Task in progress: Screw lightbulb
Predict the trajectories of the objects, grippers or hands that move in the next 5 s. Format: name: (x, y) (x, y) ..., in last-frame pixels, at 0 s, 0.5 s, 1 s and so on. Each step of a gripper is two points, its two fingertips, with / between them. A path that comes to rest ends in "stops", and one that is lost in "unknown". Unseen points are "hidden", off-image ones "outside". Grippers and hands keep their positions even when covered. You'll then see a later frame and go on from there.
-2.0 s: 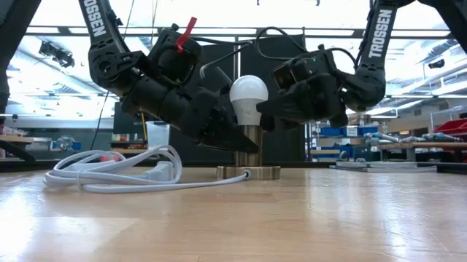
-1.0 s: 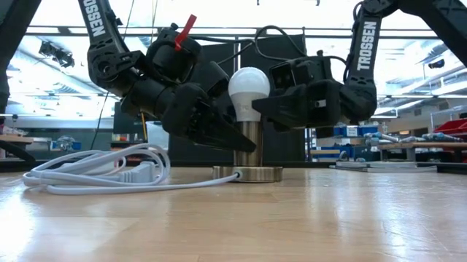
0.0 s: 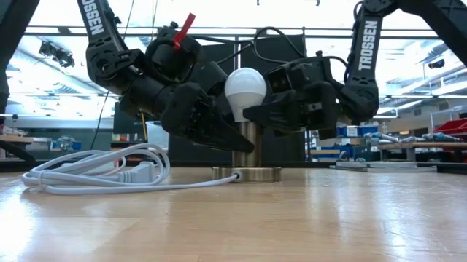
white lightbulb: (245, 93) (247, 98) (244, 102) (244, 105) (247, 103) (250, 99) (248, 93) (243, 90) (243, 90) (244, 92) (245, 97)
coiled white power cord: (100, 171) (108, 170) (114, 170) (119, 170) (118, 170) (109, 170) (89, 170) (71, 170) (71, 170) (74, 170) (82, 169)
robot's left gripper: (256, 153)/(254, 151) (252, 155)/(256, 153) (245, 156)/(253, 154) (241, 151)/(252, 149) (243, 151)/(253, 150) (253, 152)/(259, 150) (254, 151)/(246, 146) (251, 148)/(241, 142) (251, 149)/(240, 144) (251, 152)/(243, 146) (251, 157)/(248, 154)
robot's right gripper: (243, 107)/(229, 111) (241, 114)/(232, 118) (234, 121)/(233, 124) (234, 126)/(241, 129) (226, 122)/(233, 128) (254, 110)/(246, 119) (267, 97)/(243, 104) (257, 103)/(231, 108) (253, 96)/(222, 104) (242, 99)/(223, 106) (243, 111)/(233, 116)

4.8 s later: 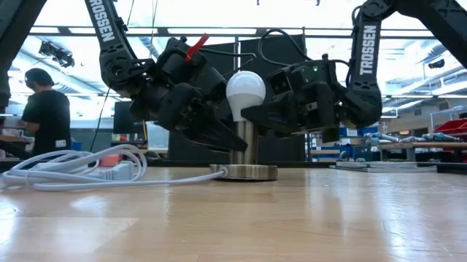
white lightbulb: (245, 95) (246, 100) (243, 105) (243, 105) (247, 101) (248, 96) (244, 92) (245, 93) stops
coiled white power cord: (79, 170) (86, 169) (91, 169) (90, 169) (87, 169) (81, 169) (73, 169) (73, 169) (74, 169) (71, 169) (70, 168)
robot's left gripper: (251, 155)/(245, 150) (249, 160)/(250, 159) (243, 154)/(251, 155) (241, 152)/(250, 153) (249, 153)/(255, 154) (256, 154)/(254, 156) (256, 152)/(250, 152) (257, 152)/(251, 151) (255, 155)/(251, 154) (253, 158)/(253, 157) (251, 153)/(256, 153)
robot's right gripper: (242, 109)/(229, 115) (238, 118)/(232, 121) (230, 126)/(235, 128) (223, 126)/(230, 128) (238, 107)/(236, 118) (267, 109)/(250, 117) (262, 116)/(238, 120) (249, 97)/(227, 102) (242, 110)/(230, 114) (235, 114)/(228, 117) (231, 116)/(230, 121)

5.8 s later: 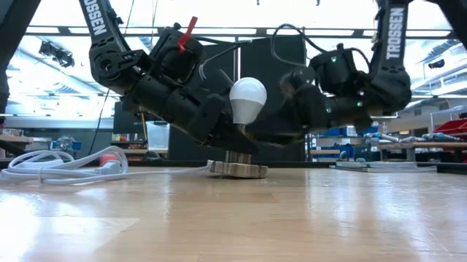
robot's left gripper: (252, 154)/(257, 153) (252, 154)/(256, 154) (253, 150)/(259, 149) (252, 151)/(258, 150) (254, 148)/(261, 147) (232, 136)/(236, 137) (187, 108)/(188, 104) (176, 93)/(176, 82) (193, 115)/(195, 111) (210, 133)/(215, 133) (221, 146)/(230, 146)
robot's right gripper: (245, 122)/(239, 132) (274, 111)/(268, 120) (257, 107)/(260, 115) (246, 115)/(251, 121) (251, 119)/(254, 125) (273, 107)/(273, 118) (323, 64)/(312, 80) (349, 52)/(334, 71) (322, 65)/(315, 81) (299, 83)/(295, 99) (296, 99)/(302, 108)

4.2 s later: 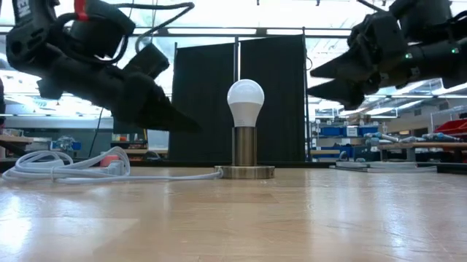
robot's left gripper: (199, 126)/(201, 125) (218, 137)/(225, 138) (227, 151)/(237, 152) (240, 152)/(253, 154) (250, 159)/(259, 161) stops
robot's right gripper: (312, 71)/(307, 89) (295, 95)/(295, 108) (296, 99)/(301, 108) (291, 104)/(297, 114) (263, 114)/(272, 121) (253, 114)/(262, 121) (253, 115)/(263, 122) (254, 113)/(264, 120) (253, 112)/(263, 119) (245, 110)/(256, 116) (242, 115)/(254, 117)

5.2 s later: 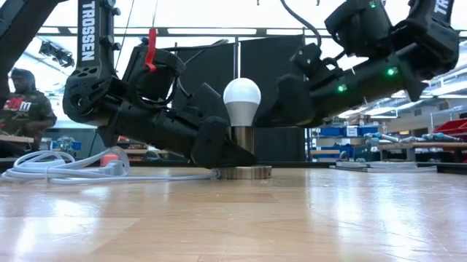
robot's right gripper: (253, 124)/(267, 125) (248, 115)/(261, 120) (241, 110)/(252, 117) (257, 130)/(272, 130) (241, 120)/(249, 126) (235, 112)/(242, 117) (237, 115)/(239, 118) (252, 112)/(244, 117) (252, 119)/(247, 125) (247, 110)/(248, 119) (229, 116)/(240, 123)

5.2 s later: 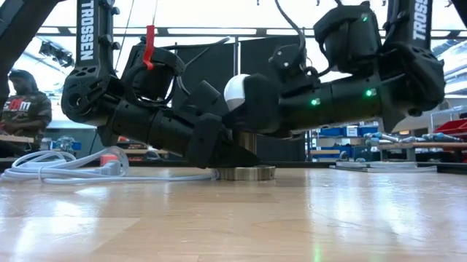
coiled white power cord: (69, 167) (69, 167) (69, 167) (69, 167) (70, 167) (73, 167) (78, 168) stops
robot's right gripper: (220, 121)/(235, 126) (227, 111)/(244, 114) (224, 111)/(242, 113) (227, 119)/(238, 121) (229, 117)/(236, 120) (236, 116)/(232, 120) (236, 110)/(230, 118) (234, 102)/(240, 111) (243, 99)/(253, 109) (225, 100)/(241, 107) (224, 103)/(239, 109)

